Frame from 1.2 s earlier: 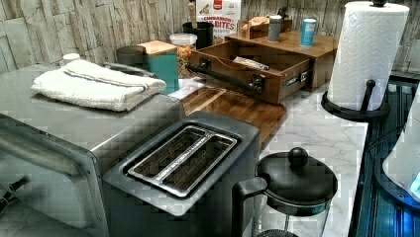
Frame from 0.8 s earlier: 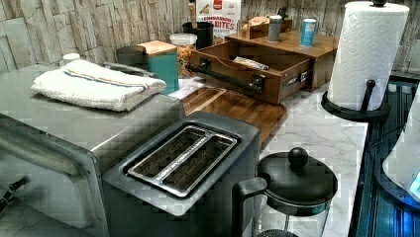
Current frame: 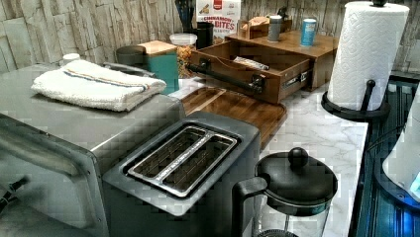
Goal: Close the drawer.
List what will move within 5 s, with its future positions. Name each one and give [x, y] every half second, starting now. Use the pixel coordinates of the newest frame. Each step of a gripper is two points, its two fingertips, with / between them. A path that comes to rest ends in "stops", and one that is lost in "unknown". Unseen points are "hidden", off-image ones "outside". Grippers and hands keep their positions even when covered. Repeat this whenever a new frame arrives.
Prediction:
wooden drawer with black handle: [249, 69] [249, 69] [249, 69] [249, 69] [250, 69] [251, 69] [252, 68] [260, 65] [270, 60] [281, 56] [281, 56]
black robot gripper: [189, 32]/[186, 31] [190, 50]/[187, 49] [192, 68]/[188, 67] [197, 77]/[193, 75] [203, 80]/[200, 79] [209, 86]/[206, 84] [215, 92]/[211, 90] [220, 84]/[216, 83] [233, 74]/[230, 73] [246, 69]/[243, 67] [247, 69]/[243, 67]

